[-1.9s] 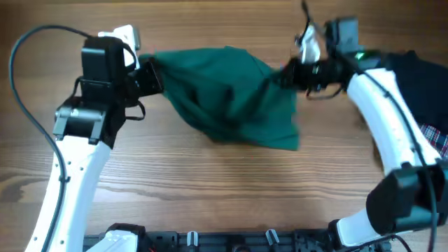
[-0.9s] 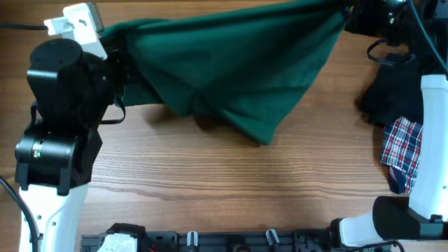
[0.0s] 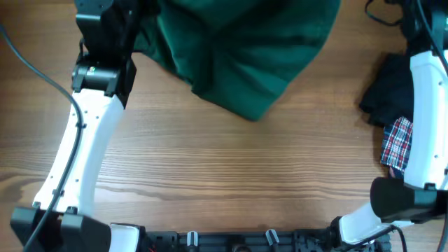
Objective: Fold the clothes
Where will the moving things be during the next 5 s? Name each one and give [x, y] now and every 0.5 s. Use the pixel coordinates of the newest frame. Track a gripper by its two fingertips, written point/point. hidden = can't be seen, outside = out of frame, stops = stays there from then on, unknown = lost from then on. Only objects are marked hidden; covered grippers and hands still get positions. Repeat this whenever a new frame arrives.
green shorts: [238, 45] [228, 34] [242, 36] [238, 34] [250, 38] [243, 70] [249, 105] [257, 103] [258, 99] [255, 93] [250, 88]
robot's left gripper: outside outside outside outside outside [141, 31]/[141, 31] [122, 71]/[122, 71] [121, 62]/[121, 62] [132, 87]/[132, 87] [164, 40]/[164, 40] [169, 19]/[169, 19]
robot's right gripper: outside outside outside outside outside [398, 2]/[398, 2] [417, 41]/[417, 41] [441, 35]/[441, 36] [438, 62]/[438, 62] [397, 21]/[397, 21] outside

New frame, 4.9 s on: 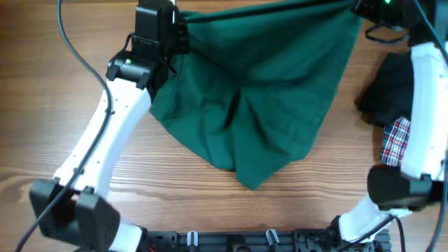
green shorts: [252, 88] [241, 85] [236, 87] stops
robot's left gripper: [170, 22]/[170, 22] [169, 19]/[170, 19] [160, 22]/[168, 21] [157, 32]/[165, 31] [164, 27]/[182, 26] [169, 23]/[184, 23] [173, 26]/[187, 25] [174, 22]/[188, 21] [182, 28]/[183, 28] [182, 15]/[182, 15] [174, 24]/[174, 24]
robot's right gripper: outside outside [298, 7]/[298, 7] [299, 7]/[299, 7] [298, 8]/[298, 8] [296, 14]/[296, 14] [294, 14]/[294, 14] [293, 15]/[293, 15] [293, 15]/[293, 15] [286, 15]/[286, 15] [289, 28]/[289, 28]

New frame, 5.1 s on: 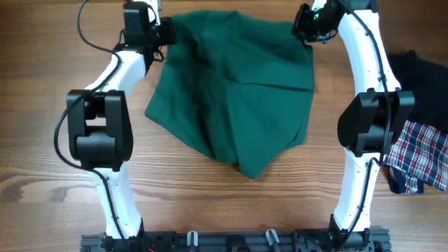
green shorts: [234, 90] [233, 94] [232, 101] [232, 108] [232, 112] [231, 116] [232, 118] stops
robot's left gripper: [172, 24]/[172, 24] [167, 44]/[167, 44] [165, 58]/[165, 58] [159, 85]/[159, 85] [155, 99]/[155, 99] [153, 119]/[153, 119] [152, 135]/[152, 135] [146, 138]/[161, 131] [144, 105]/[149, 103] [208, 101]/[208, 101] [214, 121]/[214, 121]
robot's right gripper: [293, 33]/[293, 33] [294, 54]/[294, 54] [310, 58]/[310, 58] [304, 64]/[305, 64] [301, 91]/[301, 91] [299, 122]/[299, 122] [305, 130]/[305, 130] [296, 136]/[308, 142] [292, 109]/[306, 115] [240, 119]/[241, 119] [250, 130]/[250, 130]

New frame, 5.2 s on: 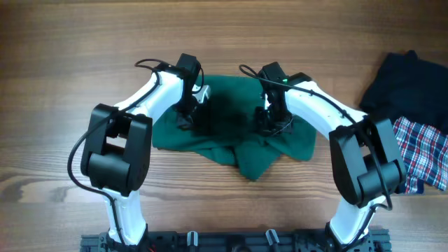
green shorts: [233, 120] [233, 120] [235, 121] [242, 125] [243, 125] [244, 125] [245, 124] [248, 125] [252, 126] [237, 123] [212, 118]
robot's left gripper: [211, 130]/[211, 130] [186, 116]/[186, 116] [179, 102]/[191, 101] [162, 101]/[190, 95] [167, 99]/[194, 95] [154, 98]/[182, 92] [150, 104]/[176, 98] [161, 111]/[184, 105] [179, 119]/[199, 116] [182, 115]/[182, 115] [144, 107]/[144, 107]
robot's right gripper: [263, 134]/[264, 134] [272, 118]/[272, 118] [253, 108]/[253, 108] [264, 128]/[264, 128] [252, 112]/[257, 112] [246, 101]/[258, 100] [271, 74]/[302, 79] [300, 66]/[334, 73] [300, 67]/[334, 74] stops

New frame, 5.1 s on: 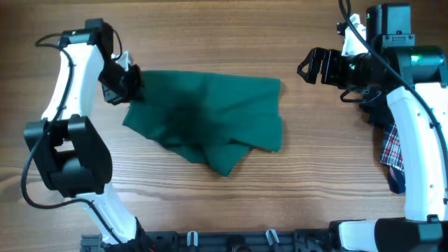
green shorts: [207, 117] [221, 120] [236, 124] [245, 127] [252, 127] [259, 127] [266, 128] [269, 128] stops
robot's left gripper: [144, 100]/[144, 100] [182, 101]/[182, 101] [215, 104]/[215, 104] [220, 88]/[221, 88] [258, 102]/[258, 102] [277, 115]/[278, 115] [284, 115]/[294, 120] [269, 109]/[286, 118] [187, 87]/[205, 86] stops
robot's right gripper: [300, 70]/[334, 77] [300, 73]/[335, 80] [301, 75]/[336, 82] [336, 77]/[373, 92] [337, 85]/[372, 101] [336, 84]/[371, 101] [346, 85]/[380, 104] [332, 85]/[362, 99] [278, 104]/[278, 104] [286, 116]/[286, 116] [309, 106]/[310, 106]

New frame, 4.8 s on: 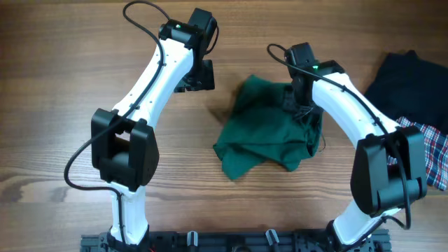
green shorts: [269, 127] [270, 127] [270, 127] [270, 127] [270, 128] [271, 129] [271, 130] [252, 114] [229, 94] [167, 76] [109, 62]
robot's left gripper: [186, 89]/[206, 88] [186, 89]/[206, 88] [187, 86]/[207, 84] [188, 84]/[208, 82] [209, 81]/[228, 82] [257, 111]/[269, 117] [267, 115]/[267, 115] [251, 117]/[251, 117] [225, 91]/[226, 92] [130, 58]/[133, 57] [82, 47]/[85, 46]
robot's right gripper: [299, 108]/[300, 108] [302, 109]/[303, 110] [307, 109]/[307, 109] [293, 135]/[294, 136] [297, 113]/[301, 115] [339, 85]/[365, 107] [354, 82]/[380, 106] [354, 81]/[379, 105] [354, 81]/[379, 105] [352, 84]/[379, 107] [351, 89]/[377, 112]

